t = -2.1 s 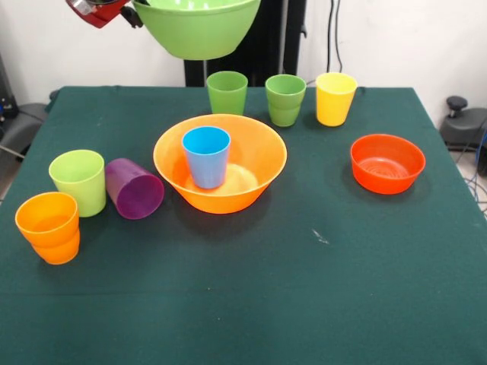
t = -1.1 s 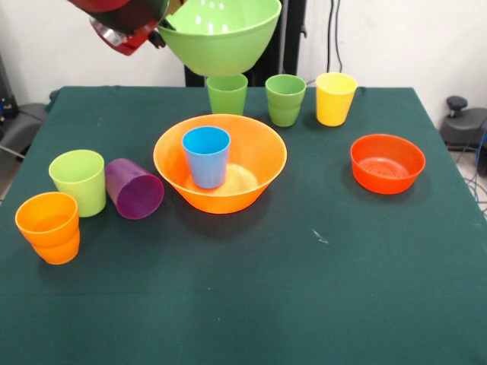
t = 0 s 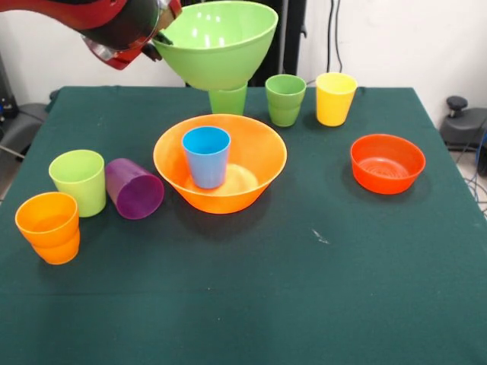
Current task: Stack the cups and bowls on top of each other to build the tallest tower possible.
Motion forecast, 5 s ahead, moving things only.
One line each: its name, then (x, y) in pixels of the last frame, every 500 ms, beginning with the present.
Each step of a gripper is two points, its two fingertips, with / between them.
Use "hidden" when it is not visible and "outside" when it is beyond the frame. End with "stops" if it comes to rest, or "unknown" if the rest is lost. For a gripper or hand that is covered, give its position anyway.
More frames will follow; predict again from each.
large green bowl: (215, 46) (230, 70) (235, 74) (221, 70) (221, 68) (220, 66) (217, 63) (212, 58) (205, 54) (192, 60) (167, 71)
gripper: (167, 52)/(167, 52) (179, 75)/(179, 75) (188, 83)/(188, 83) (174, 82)/(174, 82) (174, 82)/(174, 82) (175, 81)/(175, 81) (172, 78)/(172, 78) (166, 72)/(166, 72) (157, 64)/(157, 64) (149, 67)/(149, 67) (120, 78)/(120, 78)

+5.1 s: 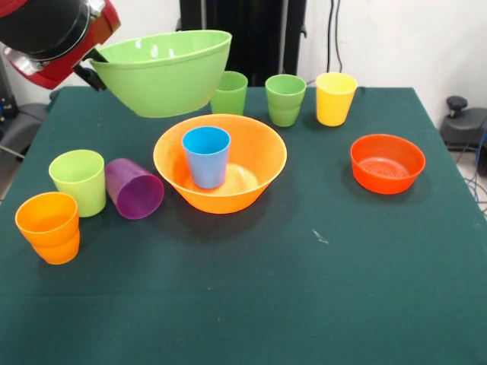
large green bowl: (162, 73) (151, 80) (145, 80) (139, 81) (143, 80) (157, 76) (163, 79) (162, 86) (163, 95) (170, 101) (181, 93)
gripper: (113, 80)/(113, 80) (103, 86)/(103, 86) (99, 86)/(99, 86) (91, 85)/(91, 85) (91, 83)/(91, 83) (109, 79)/(109, 79) (117, 86)/(117, 86) (115, 91)/(115, 91) (115, 99)/(115, 99) (124, 107)/(124, 107) (134, 100)/(134, 100)

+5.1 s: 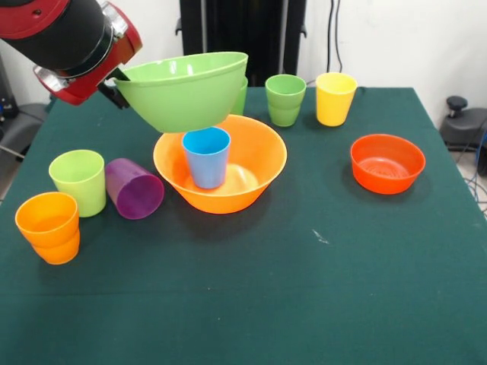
large green bowl: (183, 91) (183, 91) (182, 91) (186, 90) (188, 94) (182, 95) (182, 95) (188, 95) (196, 94) (195, 94) (189, 93)
gripper: (134, 100)/(134, 100) (136, 98)/(136, 98) (135, 98)/(135, 98) (139, 97)/(139, 97) (143, 102)/(143, 102) (138, 103)/(138, 103) (134, 100)/(134, 100) (140, 101)/(140, 101) (148, 98)/(148, 98) (148, 98)/(148, 98) (142, 96)/(142, 96)

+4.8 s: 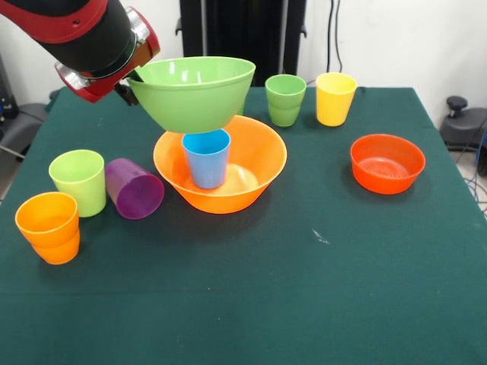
large green bowl: (192, 94) (186, 92) (184, 89) (181, 89) (189, 93) (203, 89) (208, 85) (210, 90) stops
gripper: (144, 97)/(144, 97) (138, 95)/(138, 95) (136, 91)/(136, 91) (133, 89)/(133, 89) (136, 96)/(136, 96) (156, 91)/(156, 91) (160, 87)/(160, 87) (162, 93)/(162, 93) stops

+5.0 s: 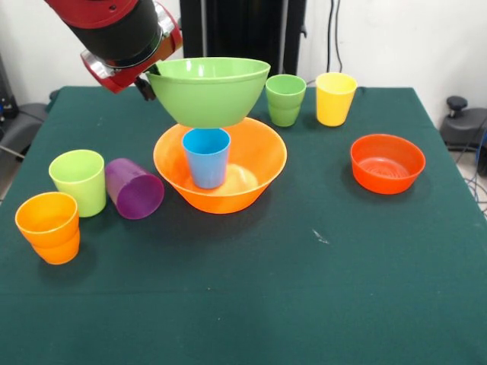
large green bowl: (208, 91) (209, 93) (196, 209) (196, 255) (196, 255) (196, 255) (196, 255) (196, 255) (195, 255) stops
gripper: (160, 92)/(160, 92) (161, 92)/(161, 92) (172, 79)/(146, 98) (170, 75)/(144, 93) (171, 84)/(145, 102) (181, 131)/(154, 149) (196, 164)/(170, 182) (213, 167)/(189, 184) (227, 178)/(205, 195) (232, 182)/(210, 199) (231, 182)/(209, 199)

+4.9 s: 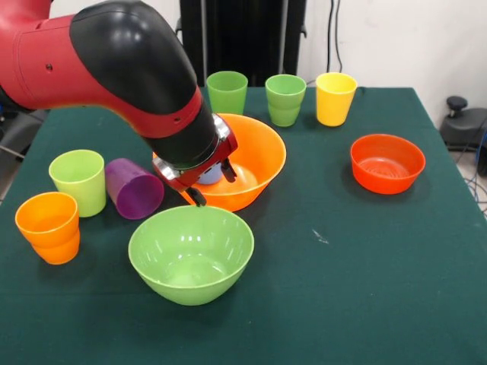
blue cup: (205, 152) (205, 152) (205, 152) (205, 152) (205, 152) (205, 152) (205, 152) (193, 152) (187, 150) hidden (191, 160)
large orange bowl: (219, 163) (219, 163) (219, 163) (219, 163) (219, 163) (219, 163) (219, 163) (213, 157) (208, 154) stops
gripper: (231, 181)/(209, 199) (231, 181)/(209, 198) (241, 171)/(218, 190) (247, 158)/(222, 177) (225, 153)/(198, 170) (209, 164)/(183, 180) (209, 192)/(184, 207) (222, 212)/(199, 227) (225, 216)/(203, 231) (223, 218)/(201, 232) (229, 216)/(206, 231)

